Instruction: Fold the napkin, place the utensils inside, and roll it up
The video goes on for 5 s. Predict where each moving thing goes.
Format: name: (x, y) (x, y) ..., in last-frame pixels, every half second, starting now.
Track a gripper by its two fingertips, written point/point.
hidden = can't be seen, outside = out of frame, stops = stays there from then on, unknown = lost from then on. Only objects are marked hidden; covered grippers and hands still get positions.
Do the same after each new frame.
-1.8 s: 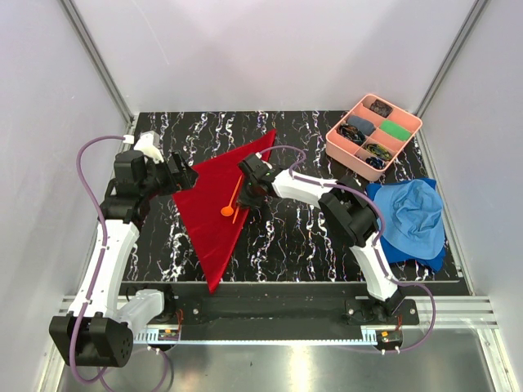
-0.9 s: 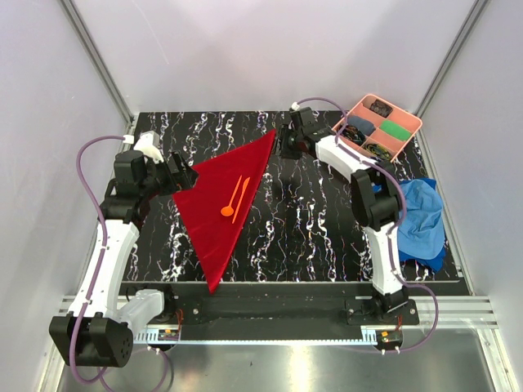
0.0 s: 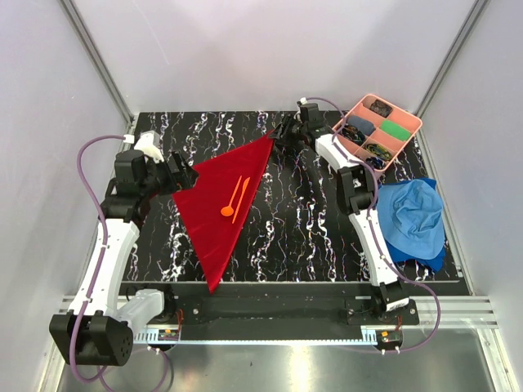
red cloth napkin: (219, 202) (219, 202) (219, 202) (229, 194) (245, 180) (243, 182) (239, 185) stops
orange plastic spoon: (231, 199) (231, 199) (231, 199) (241, 193) (258, 183) (260, 182) (260, 182) (260, 182) (260, 182) hidden hidden
orange plastic knife: (241, 199) (241, 199) (241, 199) (251, 194) (268, 185) (270, 185) (270, 185) (269, 185) (268, 186) (268, 186) hidden
pink compartment tray: (374, 136) (374, 136) (374, 136) (379, 137) (386, 137) stops
robot's right gripper: (268, 138)/(275, 142) (268, 137)/(273, 140) (271, 140)/(272, 140) (278, 138)/(278, 138) (312, 129)/(312, 129) (277, 140)/(277, 140) (264, 171)/(264, 171) (254, 174)/(254, 174) (251, 183)/(251, 183) (250, 182)/(257, 184) (248, 183)/(256, 184)

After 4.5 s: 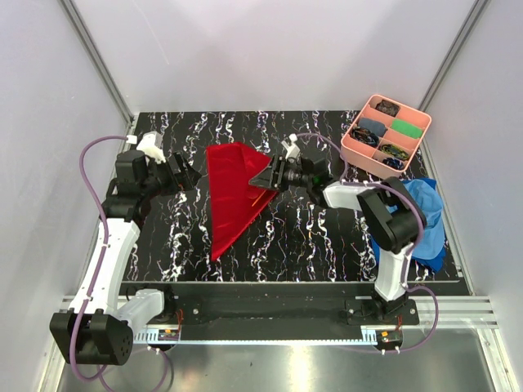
robot's right gripper: (250, 182)/(257, 184) (248, 183)/(256, 184) (216, 251)/(225, 239) (214, 264)/(220, 245) (212, 265)/(215, 246) (212, 260)/(214, 250) (211, 254)/(211, 254) (211, 257)/(211, 257) (223, 219)/(223, 219) (244, 190)/(244, 190) (262, 177)/(262, 177)

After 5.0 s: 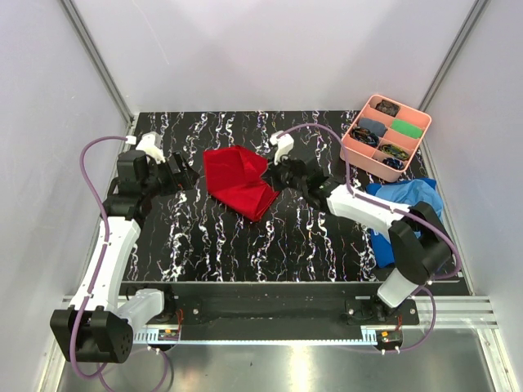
red cloth napkin: (242, 180) (243, 180) (244, 180) (244, 180) (244, 180) (244, 180) (244, 180) (248, 180) (262, 188) (277, 200) (279, 201)
robot's left gripper: (172, 180)/(198, 175) (172, 180)/(198, 175) (172, 180)/(198, 175) (172, 180)/(198, 175) (172, 180)/(198, 175) (172, 180)/(198, 175) (172, 180)/(198, 175) (172, 180)/(198, 175) (185, 188)/(209, 181) (222, 233)/(237, 225) (246, 240)/(256, 233)
robot's right gripper: (263, 176)/(263, 176) (276, 178)/(276, 178) (280, 172)/(280, 172) (281, 170)/(281, 170) (277, 167)/(294, 163) (282, 169)/(296, 167) (281, 172)/(291, 171) (287, 177)/(288, 177) (300, 200)/(300, 200) (314, 228)/(314, 228) (314, 228)/(314, 228)

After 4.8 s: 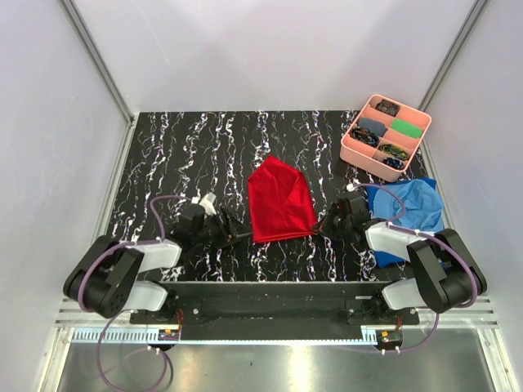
red cloth napkin: (279, 202) (278, 201) (278, 201) (280, 201) (280, 202) (276, 203) (272, 203) (271, 203) (269, 203) (267, 204) (266, 208)
robot's left gripper: (240, 237)/(251, 230) (253, 240)/(259, 235) (255, 240)/(259, 236) (259, 239)/(259, 239) (257, 237)/(257, 237) (250, 237)/(250, 237) (245, 237)/(245, 237) (242, 236)/(242, 236) (239, 236)/(240, 236) (226, 232)/(235, 225) (212, 228)/(227, 223)
robot's right gripper: (314, 229)/(314, 229) (313, 226)/(313, 226) (313, 226)/(313, 226) (313, 225)/(314, 226) (302, 220)/(320, 220) (253, 245)/(270, 228) (251, 245)/(265, 227) (257, 242)/(268, 228) (261, 240)/(263, 238) (260, 241)/(260, 241) (256, 242)/(256, 242)

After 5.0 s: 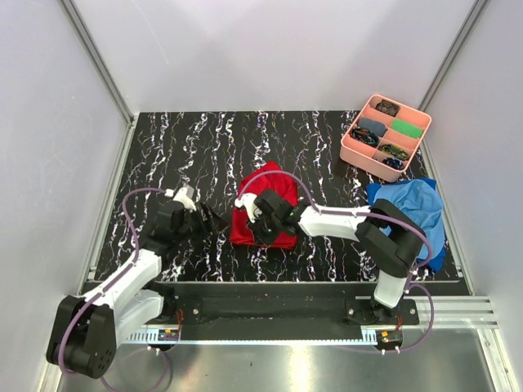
red cloth napkin: (266, 207) (265, 210) (265, 210) (265, 210) (265, 210) (265, 209) (263, 207) (262, 207) (262, 209) (261, 215) (261, 218)
robot's left gripper: (212, 228)/(227, 223) (217, 237)/(234, 234) (227, 240)/(239, 236) (232, 243)/(238, 240) (237, 240)/(237, 240) (235, 235)/(235, 235) (233, 234)/(233, 234) (232, 231)/(232, 231) (228, 233)/(233, 229) (212, 230)/(226, 224) (215, 235)/(233, 231)
robot's right gripper: (256, 242)/(256, 242) (255, 244)/(255, 244) (256, 242)/(256, 242) (255, 241)/(255, 241) (256, 240)/(258, 239) (245, 249)/(257, 230) (244, 246)/(256, 227) (254, 240)/(258, 233) (251, 240)/(251, 240) (251, 246)/(251, 246) (249, 244)/(249, 244)

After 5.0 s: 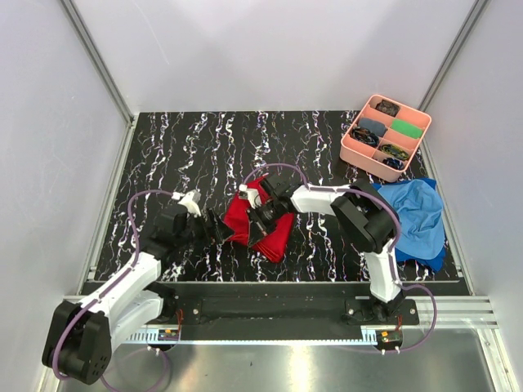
robot's left gripper: (215, 235)/(233, 231) (219, 249)/(236, 243) (234, 237)/(247, 229) (235, 230)/(248, 223) (219, 222)/(237, 220) (217, 226)/(233, 225) (221, 225)/(231, 224) (230, 222)/(230, 222) stops
robot's right gripper: (250, 245)/(250, 245) (251, 244)/(251, 244) (251, 244)/(251, 244) (251, 244)/(251, 244) (251, 244)/(251, 244) (251, 244)/(251, 244) (251, 244)/(251, 244) (251, 243)/(251, 243) (255, 231)/(264, 225) (265, 253)/(276, 241) (268, 252)/(268, 252)

